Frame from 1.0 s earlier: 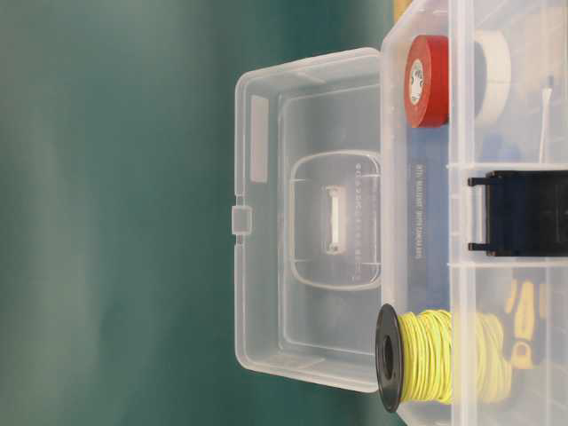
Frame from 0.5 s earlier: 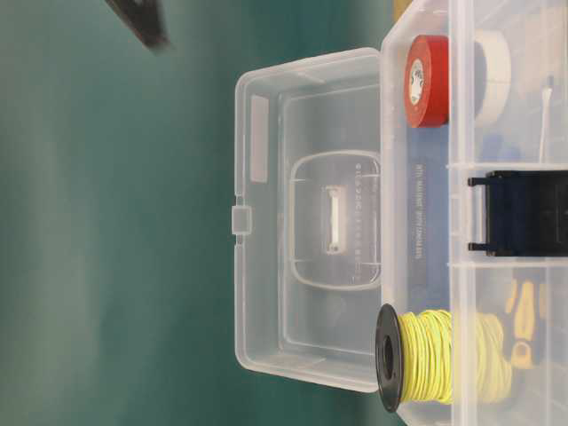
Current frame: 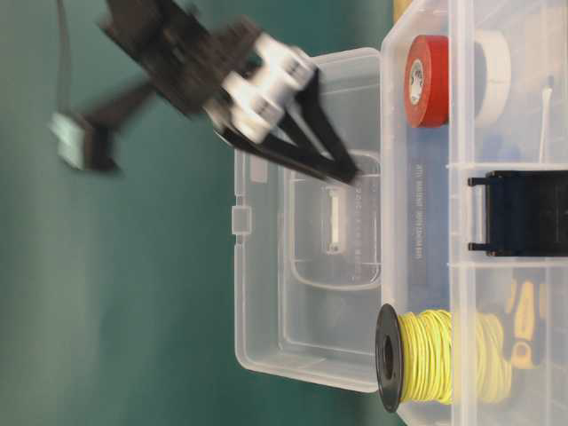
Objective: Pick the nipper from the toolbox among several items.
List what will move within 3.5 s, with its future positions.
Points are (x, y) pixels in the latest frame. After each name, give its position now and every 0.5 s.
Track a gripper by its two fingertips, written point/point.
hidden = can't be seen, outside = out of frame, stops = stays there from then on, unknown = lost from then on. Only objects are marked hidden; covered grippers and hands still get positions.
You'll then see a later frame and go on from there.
blue-handled nipper: (499, 201) (499, 201) (497, 201) (404, 203) (303, 175) (356, 142) hidden hidden
robot gripper: (359, 173)/(351, 184) (475, 206)/(465, 207) (495, 213)/(484, 212) (408, 211)/(400, 210) (309, 180)/(300, 181) (368, 164)/(350, 165) (566, 169)/(566, 173) (566, 164)/(566, 160)

